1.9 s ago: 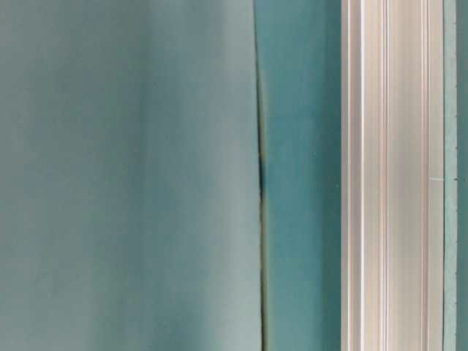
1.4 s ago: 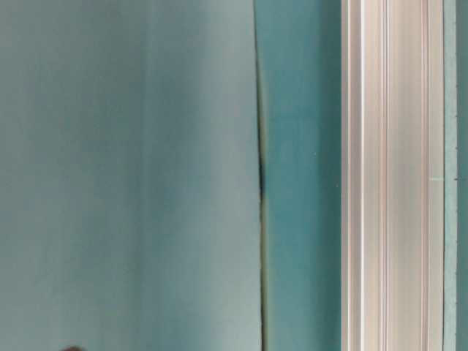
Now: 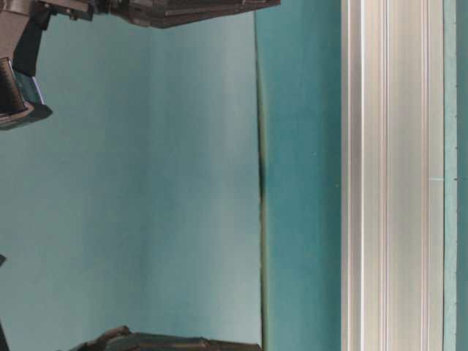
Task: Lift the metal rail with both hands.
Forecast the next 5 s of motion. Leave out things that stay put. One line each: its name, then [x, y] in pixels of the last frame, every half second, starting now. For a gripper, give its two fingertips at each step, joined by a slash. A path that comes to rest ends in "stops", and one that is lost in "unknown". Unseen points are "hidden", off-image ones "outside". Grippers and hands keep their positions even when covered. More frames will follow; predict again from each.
silver metal rail: [393, 178] [393, 178] [393, 178] [393, 178] [393, 178] [393, 178] [393, 178] [393, 178] [338, 181] [252, 187] [187, 191]
left gripper: [262, 350]/[259, 347] [309, 350]/[289, 347] [358, 350]/[323, 344] [410, 350]/[363, 339] [436, 350]/[383, 329] [436, 348]/[392, 329] [430, 344]/[399, 331] [430, 345]/[399, 332] [374, 347]/[347, 337] [289, 349]/[266, 345] [223, 350]/[205, 350]
right gripper: [280, 0]/[274, 3] [319, 0]/[292, 14] [362, 0]/[319, 18] [410, 0]/[359, 13] [438, 0]/[383, 18] [440, 2]/[393, 20] [437, 5]/[401, 20] [436, 4]/[400, 19] [378, 3]/[346, 18] [288, 1]/[264, 16] [219, 0]/[201, 15]

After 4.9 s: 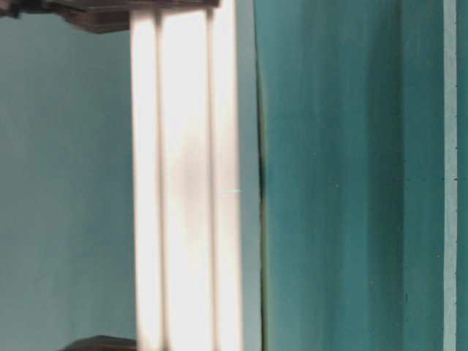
silver metal rail: [187, 191] hidden hidden hidden hidden hidden [135, 192] [253, 197] [330, 190] [366, 183] [378, 181]
left gripper: [223, 350]/[205, 350] outside outside outside outside outside [175, 350]/[157, 347] [281, 350]/[263, 349] [361, 350]/[338, 340] [397, 344]/[372, 333] [409, 343]/[382, 332]
right gripper: [219, 0]/[201, 15] outside outside outside outside outside [150, 0]/[135, 11] [285, 13]/[262, 27] [365, 14]/[339, 31] [405, 11]/[376, 28] [418, 9]/[386, 27]

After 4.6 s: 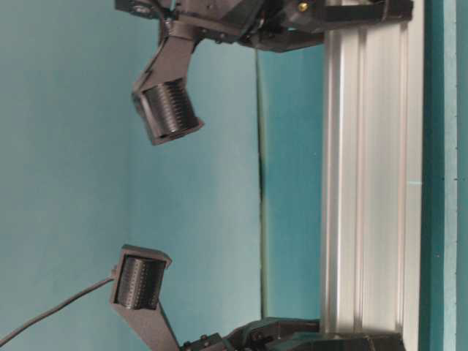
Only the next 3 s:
silver metal rail: [372, 181] [379, 181] [385, 180] [392, 179] stops
left gripper: [403, 343]/[377, 332] [410, 343]/[383, 332] [418, 343]/[390, 332] [425, 344]/[396, 332] [425, 343]/[395, 333] [433, 348]/[386, 329] [316, 350]/[282, 326]
right gripper: [412, 10]/[382, 28] [419, 9]/[388, 26] [426, 7]/[393, 25] [434, 5]/[399, 23] [436, 1]/[393, 16] [433, 3]/[384, 24] [323, 20]/[289, 45]

